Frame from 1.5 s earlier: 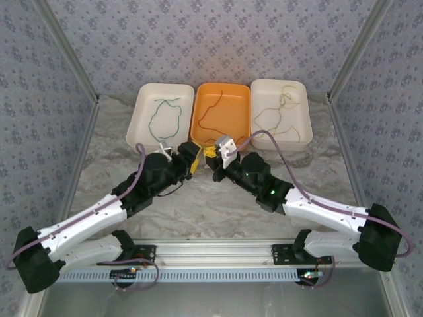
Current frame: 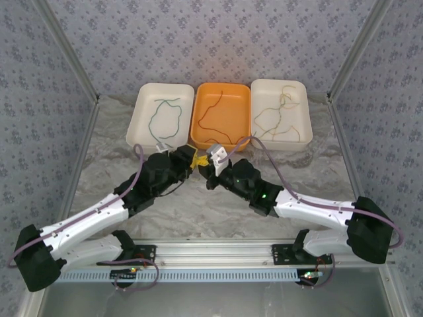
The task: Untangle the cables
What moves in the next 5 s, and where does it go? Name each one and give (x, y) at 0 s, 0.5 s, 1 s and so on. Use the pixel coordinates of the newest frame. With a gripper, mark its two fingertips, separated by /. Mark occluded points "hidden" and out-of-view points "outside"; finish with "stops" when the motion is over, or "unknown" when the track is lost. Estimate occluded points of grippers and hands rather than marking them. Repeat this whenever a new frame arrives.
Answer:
green cable: hidden hidden (182, 186) (188, 176) (193, 172) (199, 167) (206, 160) (205, 164) (207, 166) (218, 155) (249, 135)
yellow cable: hidden hidden (195, 179) (198, 174) (201, 169) (207, 163) (213, 158) (211, 162) (213, 164) (222, 154) (253, 136)
robot's left gripper: (195, 154)/(196, 149) (190, 142)/(190, 141) (192, 146)/(192, 146) (200, 139)/(200, 139) (204, 140)/(204, 140) (195, 140)/(208, 137) (163, 161)/(178, 149) (178, 160)/(185, 153) (183, 168)/(183, 168) (188, 167)/(187, 167) (187, 176)/(183, 161)
robot's right gripper: (198, 161)/(198, 160) (191, 155)/(191, 154) (188, 160)/(188, 160) (196, 169)/(203, 162) (193, 155)/(198, 151) (198, 148)/(198, 148) (207, 144)/(207, 144) (203, 147)/(204, 147) (206, 156)/(207, 156) (210, 140)/(210, 139) (214, 117)/(214, 116)

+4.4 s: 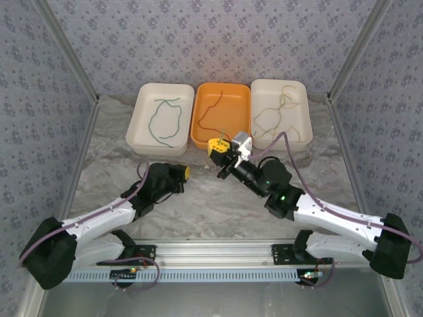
green cable: (211, 158) (243, 139) (274, 119) (276, 117) (270, 118) (264, 120) stops
yellow cable: (215, 157) (247, 140) (278, 122) (280, 121) (275, 124) (270, 127) stops
robot's left gripper: (187, 168)/(187, 168) (188, 168)/(187, 162) (176, 177)/(176, 161) (186, 177)/(196, 167) (167, 166)/(184, 169) (164, 167)/(183, 173) (160, 165)/(180, 170) (142, 164)/(165, 168) (159, 125)/(185, 131) (119, 159)/(145, 156) (114, 171)/(138, 167)
robot's right gripper: (210, 141)/(210, 141) (208, 128)/(208, 128) (278, 95)/(278, 95) (308, 102)/(308, 102) (293, 99)/(293, 99) (280, 98)/(284, 107) (297, 98)/(304, 117) (308, 130)/(329, 145) (303, 151)/(329, 160) (292, 171)/(318, 175) (297, 173)/(320, 180)

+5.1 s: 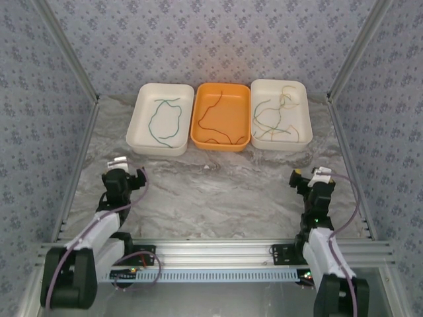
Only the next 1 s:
robot's left gripper: (114, 172)/(138, 168) (119, 158)/(141, 155) (118, 152)/(141, 149)
robot's right gripper: (298, 171)/(322, 177) (286, 158)/(308, 161) (284, 147)/(306, 149)

